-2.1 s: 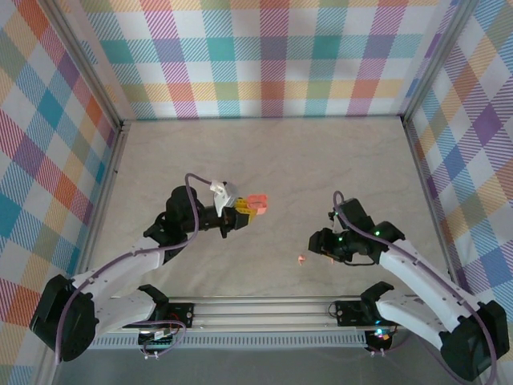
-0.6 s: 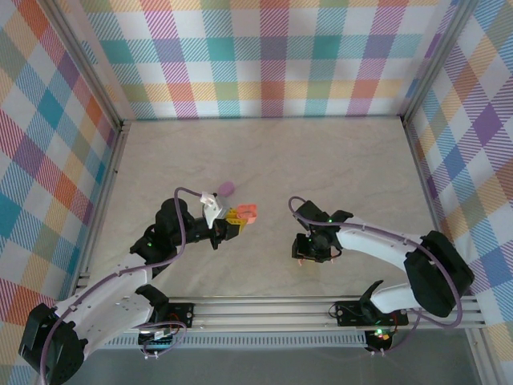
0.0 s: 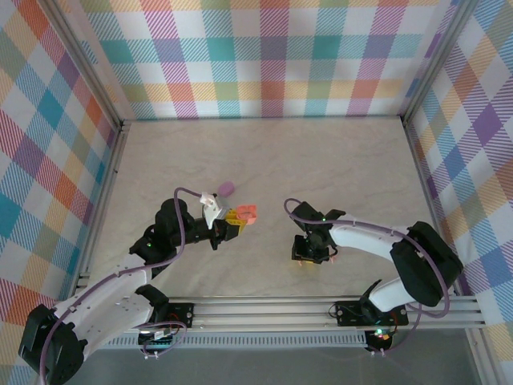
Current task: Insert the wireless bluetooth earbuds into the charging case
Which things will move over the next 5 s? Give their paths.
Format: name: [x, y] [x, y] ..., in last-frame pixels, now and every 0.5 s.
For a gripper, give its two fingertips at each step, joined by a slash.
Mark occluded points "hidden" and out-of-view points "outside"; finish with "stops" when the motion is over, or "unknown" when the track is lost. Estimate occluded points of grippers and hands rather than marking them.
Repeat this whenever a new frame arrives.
pink charging case: [246, 213] [246, 215] [246, 215] [247, 214] [248, 212] [252, 208] [265, 203] [272, 195] hidden [271, 186] [269, 186]
robot's left gripper: [243, 218]/[245, 222] [243, 218]/[245, 223] [243, 220]/[245, 224] [244, 218]/[246, 222] [244, 217]/[246, 221] [248, 213]/[250, 217] [263, 206]/[265, 210] [271, 195]/[273, 199] [272, 189]/[275, 192] [268, 190]/[271, 194] [267, 190]/[270, 194]
robot's right gripper: [296, 258]/[306, 260] [295, 258]/[306, 260] [298, 259]/[305, 260] [297, 258]/[304, 258] [288, 233]/[295, 233] [291, 197]/[295, 197] [277, 184]/[281, 184] [269, 179]/[273, 179] [267, 181]/[271, 181] stops

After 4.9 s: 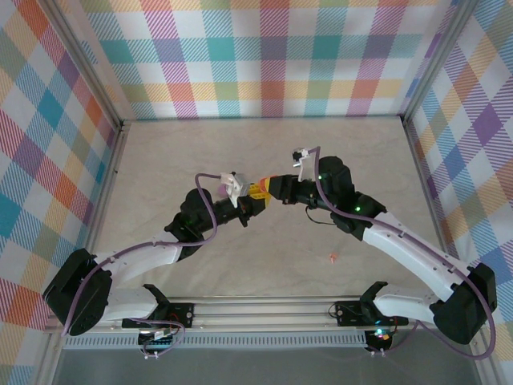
pink charging case: [269, 186] [269, 185] [270, 186] [270, 184] [271, 184] [271, 183] hidden hidden [267, 191] [265, 197] [263, 197]
robot's left gripper: [267, 190]/[270, 194] [267, 190]/[270, 194] [268, 190]/[270, 194] [267, 189]/[270, 193] [268, 189]/[271, 193] [269, 189]/[272, 192] [267, 188]/[270, 191] [266, 193]/[269, 195] [266, 193]/[269, 195] [261, 202]/[264, 204] [258, 202]/[262, 205]
robot's right gripper: [266, 183]/[270, 182] [264, 183]/[268, 183] [264, 187]/[268, 185] [261, 187]/[267, 184] [261, 188]/[268, 184] [262, 187]/[269, 183] [259, 185]/[267, 183] [260, 188]/[267, 187] [268, 186]/[273, 186] [279, 203]/[284, 204] [303, 216]/[309, 218]

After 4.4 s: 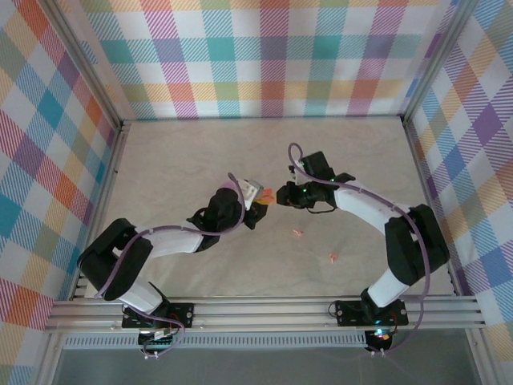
pink charging case: [265, 197] [263, 197] [261, 198] [259, 199] [257, 202] [257, 203] [257, 204] [256, 205] [257, 203] [264, 212] [269, 214]
pink earbud: [298, 233] hidden hidden [302, 237] [302, 237] [302, 237] [302, 237] [302, 237] hidden [294, 202] hidden
robot's left gripper: [263, 200]/[266, 203] [259, 202]/[262, 204] [259, 202]/[262, 204] [256, 204]/[259, 207] [254, 206]/[258, 209] [254, 207]/[257, 210] [254, 208]/[257, 211] [254, 209]/[257, 212] [254, 207]/[258, 211] [260, 217]/[263, 221] [266, 217]/[268, 221]
robot's right gripper: [277, 200]/[281, 201] [296, 209]/[303, 210] [305, 248]/[311, 252] [301, 243]/[307, 246] [298, 224]/[305, 227] [301, 219]/[307, 221] [302, 233]/[309, 234] [300, 236]/[307, 237] [301, 233]/[305, 233] [303, 201]/[306, 199] [283, 205]/[286, 202]

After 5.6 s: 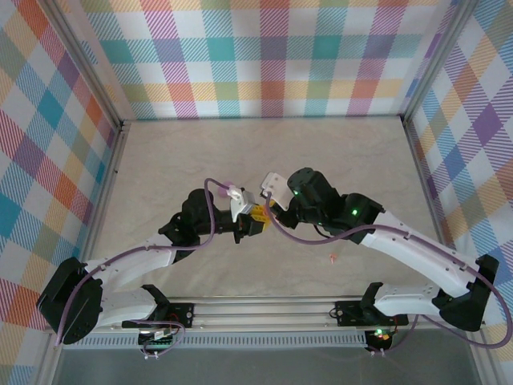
pink charging case: [271, 212] [270, 208] [269, 206] [269, 205] [269, 201] [266, 198] [265, 199] [266, 203] [266, 205] stops
robot's left gripper: [269, 214]/[270, 219] [269, 209]/[270, 213] [268, 207]/[270, 211] [268, 207]/[270, 212] [267, 205]/[268, 209] [263, 201]/[265, 205] [262, 204]/[264, 208] [262, 206]/[264, 209] [262, 209]/[265, 213] stops
robot's right gripper: [271, 203]/[273, 199] [270, 202]/[272, 198] [267, 204]/[269, 199] [264, 208]/[269, 198] [263, 204]/[270, 191] [271, 196]/[279, 188] [306, 186]/[317, 185] [338, 239]/[353, 246] [335, 252]/[344, 257] [329, 255]/[337, 259] [326, 252]/[335, 254]

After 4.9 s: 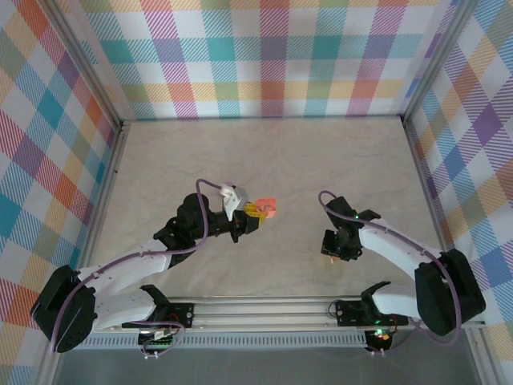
pink charging case: [265, 208] [264, 208] [260, 207] [259, 205] [258, 209] stops
pink earbud: [263, 208] [261, 208] [257, 207] [256, 205] [256, 209] stops
robot's right gripper: [326, 252]/[335, 255] [326, 251]/[334, 253] [313, 236]/[318, 237] [301, 226]/[305, 226] [302, 223]/[310, 224] [324, 249]/[334, 249] [322, 256]/[331, 255] [324, 255]/[329, 255] [326, 254]/[327, 254] [313, 239]/[314, 239] [292, 232]/[293, 232]

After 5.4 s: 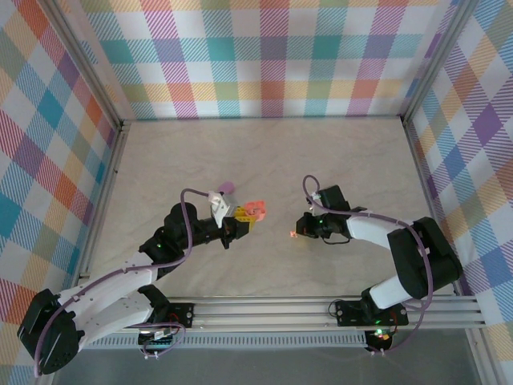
pink charging case: [254, 210] [254, 211] [255, 212] [254, 212] [253, 213] [253, 213] [252, 212] [252, 210] [252, 209] [258, 206] [263, 202]
pink earbud: [252, 210] [252, 211] [252, 212] [252, 212] [251, 213] [250, 213] [250, 212] [250, 210] [250, 209] [255, 206] [261, 202]
robot's left gripper: [252, 215]/[254, 218] [252, 216]/[254, 220] [252, 216]/[255, 220] [252, 217]/[254, 221] [251, 217]/[253, 221] [250, 217]/[253, 221] [249, 217]/[251, 221] [249, 217]/[251, 221] [250, 214]/[252, 218] [258, 211]/[260, 215] [261, 207]/[263, 211]
robot's right gripper: [296, 230]/[296, 230] [304, 231]/[308, 231] [297, 219]/[306, 218] [290, 229]/[299, 227] [292, 238]/[300, 235] [290, 237]/[298, 234] [290, 237]/[297, 234] [290, 225]/[295, 224] [297, 200]/[302, 199] [296, 183]/[300, 182] [274, 183]/[278, 180]

